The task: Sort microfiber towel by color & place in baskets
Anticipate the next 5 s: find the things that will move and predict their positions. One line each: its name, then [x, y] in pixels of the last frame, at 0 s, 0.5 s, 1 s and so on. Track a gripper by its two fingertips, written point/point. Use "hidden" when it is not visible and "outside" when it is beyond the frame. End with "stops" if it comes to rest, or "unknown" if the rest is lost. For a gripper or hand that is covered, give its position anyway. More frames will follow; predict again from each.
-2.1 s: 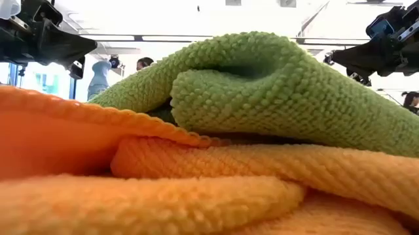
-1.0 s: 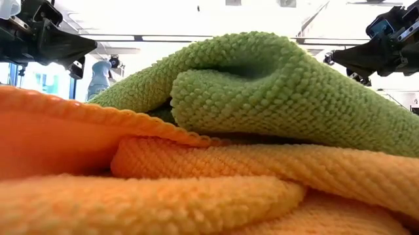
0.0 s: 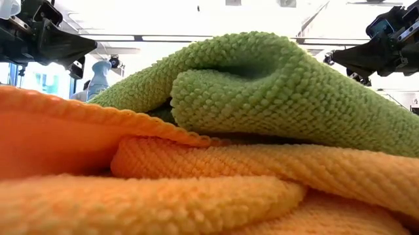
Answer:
robot's right gripper: [332, 59]/[332, 59] [332, 59]/[332, 59] [332, 59]/[332, 59] [332, 59]/[332, 59] [332, 59]/[332, 59] [330, 56]/[330, 56] [320, 70]/[320, 70] [317, 81]/[317, 81] [316, 49]/[316, 49] [305, 50]/[305, 50] [304, 97]/[306, 99]

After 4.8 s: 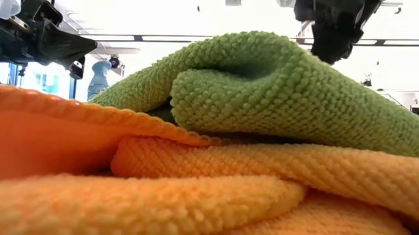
orange microfiber towel: hidden hidden hidden hidden hidden hidden [213, 30] [212, 42] [211, 55] hidden hidden
robot's right gripper: [304, 79]/[304, 80] [299, 118]/[305, 122] [288, 148]/[298, 149] [288, 171]/[292, 170] [271, 86]/[271, 87] outside outside outside [215, 19]/[215, 19] [216, 82]/[216, 82] [215, 94]/[221, 97]

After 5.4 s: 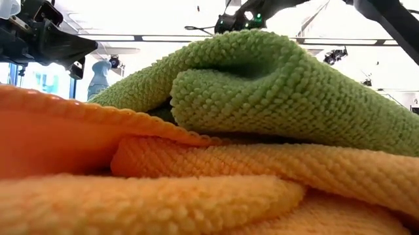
robot's left gripper: [96, 45]/[96, 45] [96, 45]/[96, 45] [96, 42]/[96, 42] [100, 35]/[100, 35] [113, 48]/[113, 48] [89, 69]/[89, 69] [71, 90]/[72, 90] [47, 102]/[63, 104] [30, 122]/[44, 129] [20, 116]/[21, 117] [66, 67]/[66, 67]
robot's right gripper: [224, 90]/[230, 92] [239, 51]/[239, 51] [248, 12]/[248, 12] [277, 35]/[277, 35] [314, 42]/[314, 42] [332, 48]/[332, 48] [333, 52]/[333, 52] [335, 55]/[335, 55] [335, 56]/[335, 56] [334, 56]/[334, 56] [331, 59]/[331, 59]

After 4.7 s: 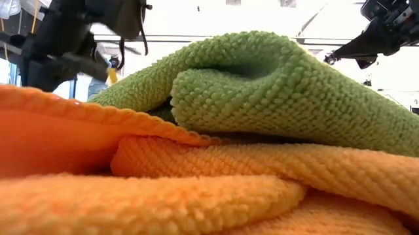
green microfiber towel: hidden hidden hidden [59, 51] hidden hidden hidden hidden hidden hidden [25, 19]
robot's left gripper: [32, 107]/[32, 107] [83, 31]/[83, 31] outside outside outside outside outside outside outside outside outside
robot's right gripper: [334, 56]/[334, 56] [330, 60]/[330, 60] [306, 59]/[306, 59] [291, 46]/[291, 46] [289, 42]/[289, 42] [293, 38]/[293, 38] [296, 34]/[296, 34] [298, 33]/[298, 33] [298, 33]/[298, 33] [298, 33]/[298, 33] [300, 31]/[300, 31]

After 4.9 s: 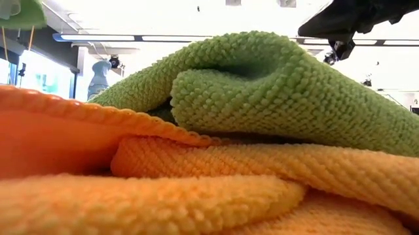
green microfiber towel: [24, 12] [33, 50] [25, 60] stops
robot's left gripper: outside outside outside outside outside outside outside outside [71, 32]/[78, 24] [58, 79]/[64, 80] [74, 72]/[85, 72]
robot's right gripper: [299, 32]/[299, 32] [305, 38]/[305, 38] [309, 46]/[309, 46] [311, 51]/[311, 51] [312, 52]/[312, 52] [316, 55]/[316, 55] [317, 58]/[317, 58] [314, 59]/[314, 59] [313, 64]/[313, 64] [319, 70]/[319, 70] [323, 71]/[323, 71]

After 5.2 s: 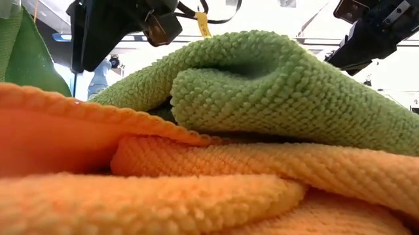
green microfiber towel: [25, 61] [27, 57] [30, 53] [33, 8] hidden hidden hidden hidden hidden hidden hidden
robot's left gripper: [78, 76]/[86, 76] [37, 91]/[39, 95] [40, 78]/[40, 78] outside outside outside outside outside outside outside outside
robot's right gripper: [323, 71]/[323, 71] [323, 71]/[323, 71] [323, 71]/[323, 71] [323, 71]/[323, 71] [321, 71]/[321, 71] [320, 71]/[320, 71] [320, 71]/[320, 71] [319, 71]/[319, 71] [316, 71]/[316, 71] [314, 71]/[314, 71] [315, 76]/[315, 76]

